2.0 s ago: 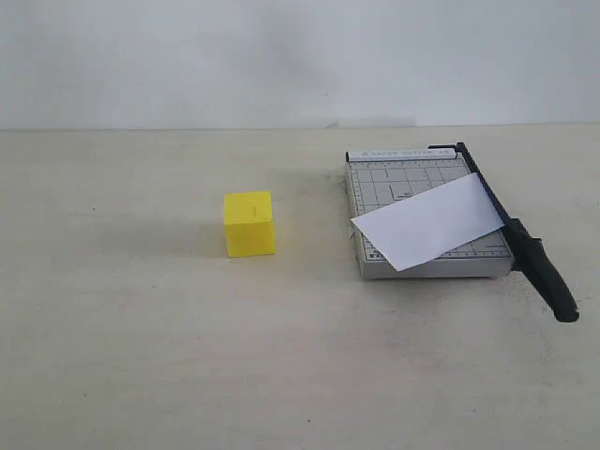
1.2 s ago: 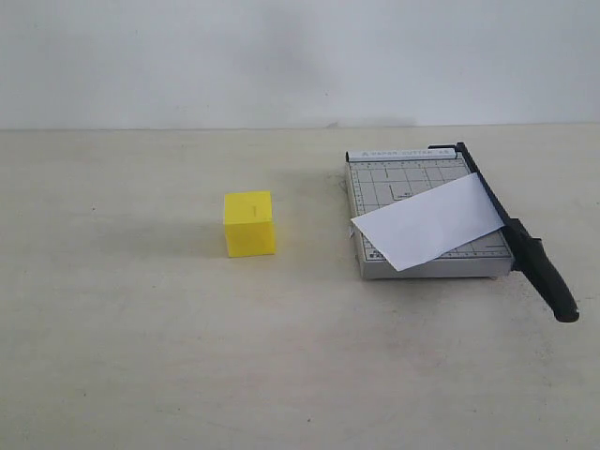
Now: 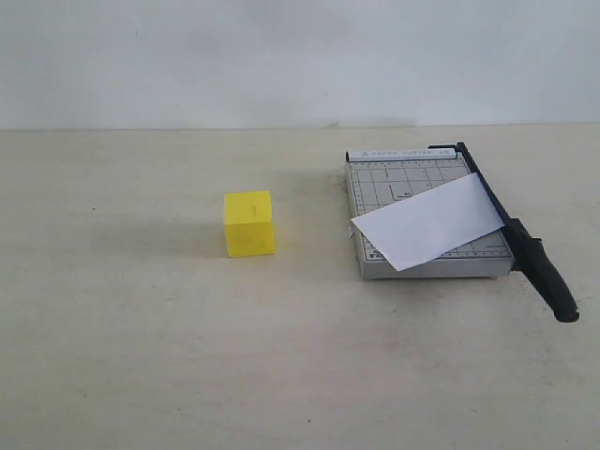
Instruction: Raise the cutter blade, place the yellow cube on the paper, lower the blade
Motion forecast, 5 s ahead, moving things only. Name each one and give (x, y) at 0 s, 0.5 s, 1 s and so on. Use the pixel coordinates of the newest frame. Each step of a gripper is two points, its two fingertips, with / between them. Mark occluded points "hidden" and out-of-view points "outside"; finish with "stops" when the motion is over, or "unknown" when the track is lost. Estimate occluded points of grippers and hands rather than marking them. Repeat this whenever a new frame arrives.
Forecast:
black cutter blade with handle: (523, 244) (523, 244) (523, 244) (523, 244) (528, 214) (534, 175) (538, 151) stops
robot's right gripper: outside (581, 251)/outside (553, 277)/outside (555, 273)/(579, 270) (566, 233)/(590, 230) (586, 137)/outside (598, 74)/outside outside outside outside outside

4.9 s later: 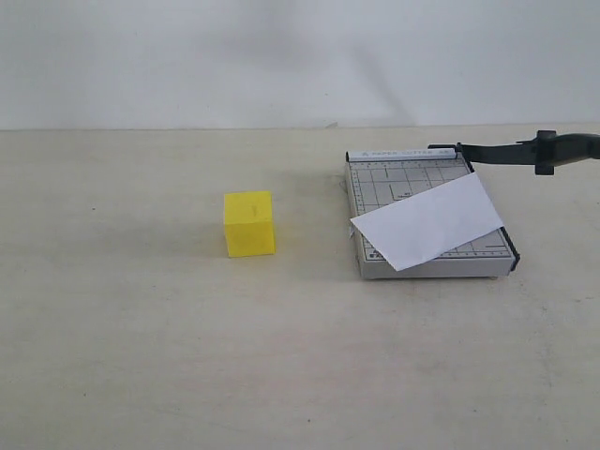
robot's left gripper: outside outside outside outside (31, 130)/(80, 144) (260, 143)/(292, 162) (376, 159)/(406, 178) (417, 162)/(421, 165) (404, 187)/(408, 189) (418, 188)/(422, 190) (409, 218)/(412, 220)

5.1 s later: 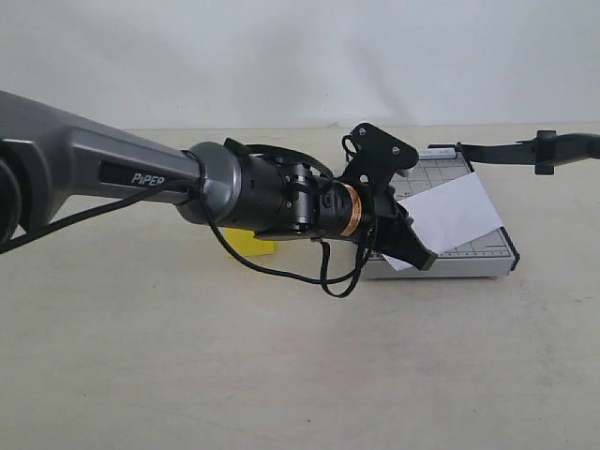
white paper sheet: (428, 221) (428, 221) (428, 221) (431, 220) (438, 217) (448, 217) stops
robot's left gripper: (407, 223)/(410, 225) (408, 206)/(411, 209) (409, 206)/(413, 208) (412, 223)/(415, 225) (428, 214)/(432, 216) (447, 216)/(450, 218) (459, 188)/(463, 190) (412, 134)/(416, 136) (341, 166)/(345, 168) (283, 138)/(287, 139) (224, 153)/(229, 154)

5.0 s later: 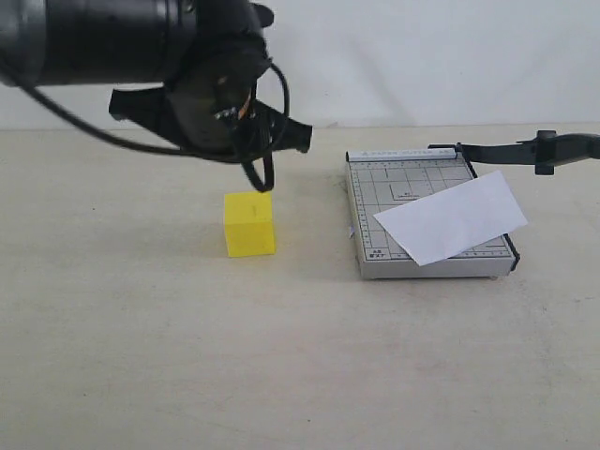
yellow cube: (249, 223) (249, 223) (249, 223) (249, 223) (249, 223) (249, 223) (248, 223) (247, 224) (249, 223) (261, 215) (377, 160)
robot's left gripper: (224, 153)/(229, 154) (251, 184)/(263, 183) (187, 184)/(259, 172) (195, 204)/(264, 194) (201, 216)/(267, 206) (206, 197)/(270, 188) (218, 210)/(279, 203) (216, 215)/(275, 209) (221, 219)/(280, 214) (232, 218)/(279, 214) (358, 153)/(405, 180)

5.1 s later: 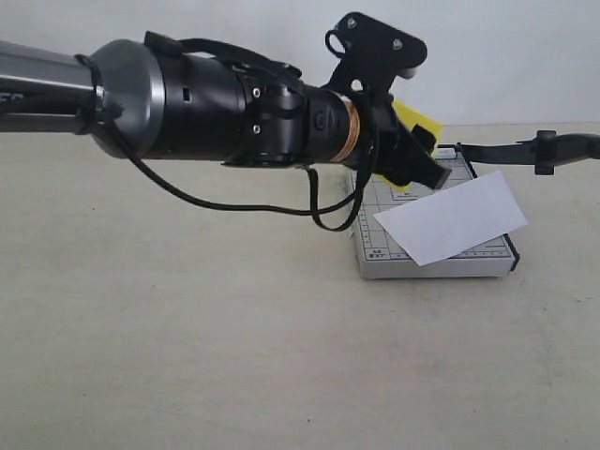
yellow cube: (405, 146) (428, 147) (437, 173) (435, 187) (434, 198) (439, 197) (446, 194) (433, 181) (416, 193) (414, 206) (417, 207)
robot's left gripper: (379, 127)/(427, 155) (398, 139)/(444, 167) (415, 152)/(461, 179) (413, 173)/(458, 201) (413, 179)/(457, 208) (417, 180)/(461, 208) (426, 172)/(470, 201) (420, 162)/(466, 186) (398, 176)/(447, 194) (396, 187)/(446, 204) (402, 174)/(461, 194)

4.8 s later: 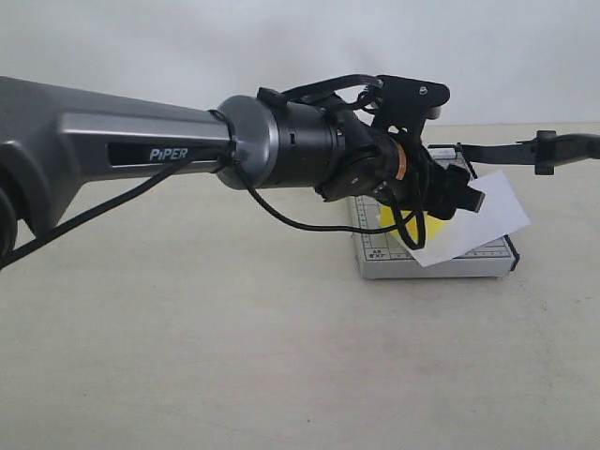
robot's left gripper: (399, 181)/(458, 201) (392, 133)/(448, 147) (378, 155)/(383, 156) (305, 243)/(310, 246) (229, 351)/(232, 354) (228, 350)/(232, 354) (144, 300)/(147, 306) outside outside outside outside

